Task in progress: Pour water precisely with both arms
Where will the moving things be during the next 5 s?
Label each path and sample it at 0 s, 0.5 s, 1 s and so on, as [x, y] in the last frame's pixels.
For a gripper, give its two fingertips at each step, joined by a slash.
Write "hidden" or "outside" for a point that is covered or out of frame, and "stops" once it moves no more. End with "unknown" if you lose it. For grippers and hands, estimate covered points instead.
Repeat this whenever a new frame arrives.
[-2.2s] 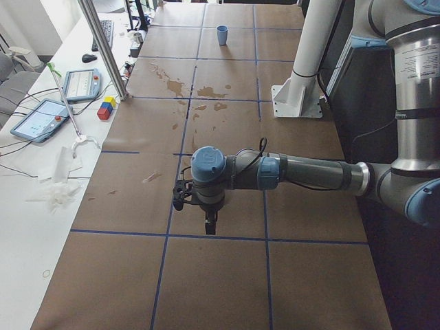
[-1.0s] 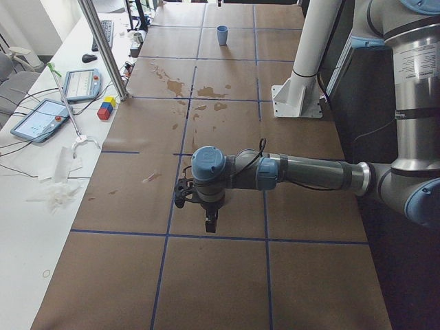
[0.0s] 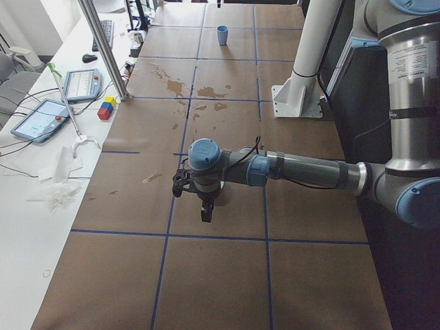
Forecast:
green bowl: [212, 187] [212, 187] [212, 187] [212, 187] [212, 187] [212, 187] [212, 163] [211, 139] [210, 114] [216, 102] [220, 93]
robot's left gripper: [209, 218]/[213, 195] [205, 207]/[205, 186] [201, 204]/[201, 184] [206, 201]/[206, 183] [208, 200]/[208, 185] [209, 200]/[209, 187] [211, 195]/[210, 192] [205, 163]/[205, 163] [212, 123]/[212, 122] [221, 100]/[221, 100] [222, 101]/[222, 100]

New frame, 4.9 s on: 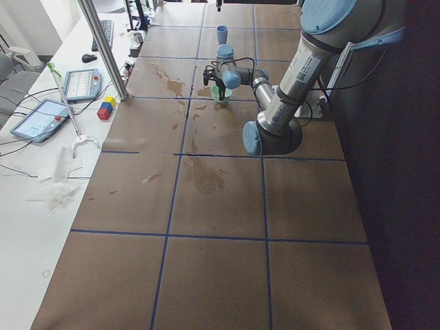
robot's left gripper: [222, 101]/[222, 100] [222, 101]/[222, 101] [222, 102]/[222, 100] [223, 103]/[223, 98] [223, 101]/[224, 88] stops
robot's right gripper: [220, 13]/[219, 8] [220, 13]/[219, 9] [220, 13]/[219, 9] [220, 13]/[219, 9] [220, 18]/[220, 15] [224, 25]/[223, 21] [231, 27]/[228, 23] [234, 29]/[231, 25] [234, 34]/[231, 29] [233, 36]/[230, 31] [231, 37]/[229, 31]

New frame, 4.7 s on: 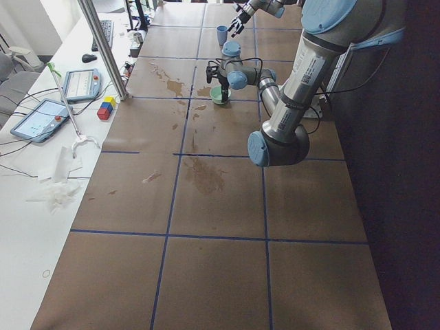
robot's right gripper: [233, 37]/[230, 32] [231, 37]/[229, 31] [229, 37]/[228, 30] [228, 37]/[226, 30] [227, 38]/[226, 31] [227, 39]/[226, 32] [227, 41]/[226, 34] [227, 40]/[225, 33] [226, 39]/[225, 32] stops

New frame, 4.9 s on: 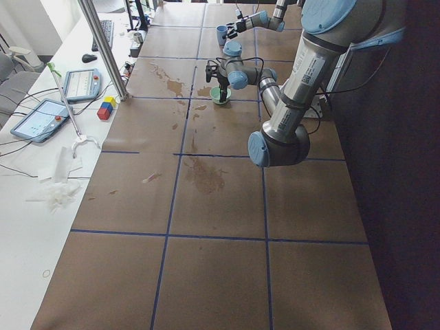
blue cup: [222, 35] [222, 35] [221, 35] [220, 35] [220, 35] [219, 34] [220, 32] [222, 33] [223, 38] [223, 47] [222, 55]
robot's left gripper: [222, 102]/[221, 89] [222, 103]/[221, 90] [222, 103]/[221, 90] [221, 102]/[221, 89] [222, 100]/[222, 86] [223, 99]/[223, 86] [225, 93]/[225, 78] [226, 86]/[226, 71] [225, 86]/[225, 70] [225, 87]/[225, 72] [226, 91]/[226, 75]
robot's right gripper: [223, 38]/[222, 31] [223, 39]/[221, 32] [222, 40]/[221, 33] [221, 40]/[220, 34] [221, 40]/[220, 34] [219, 39]/[217, 32] [219, 37]/[217, 31] [221, 38]/[219, 31] [225, 42]/[222, 35] [224, 54]/[221, 47] [223, 62]/[220, 53]

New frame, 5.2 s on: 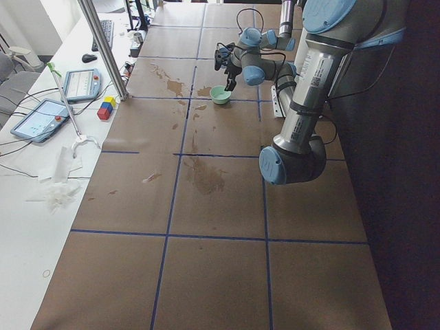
blue cup: [222, 58] [222, 62] [221, 66] stops
robot's right gripper: [223, 65]/[220, 56] [223, 71]/[220, 61] [222, 73]/[218, 63] [220, 77]/[217, 65] stops

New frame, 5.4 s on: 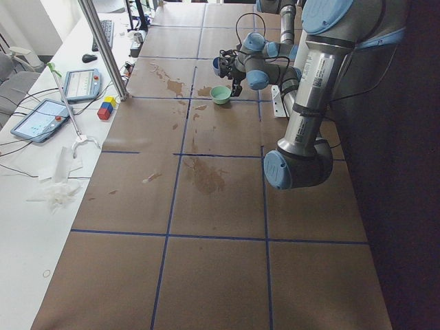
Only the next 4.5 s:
blue cup: [219, 67] [220, 58] [221, 50] [222, 41] [222, 31] [217, 32] [215, 32] [214, 32] stops
robot's right gripper: [218, 74]/[216, 63] [219, 69]/[217, 61] [218, 59]/[217, 53] [222, 43]/[221, 37] [221, 35]/[221, 29] [215, 36]/[216, 30] [214, 37]/[215, 31] [213, 36]/[215, 30] [212, 38]/[213, 32] [210, 38]/[212, 32]

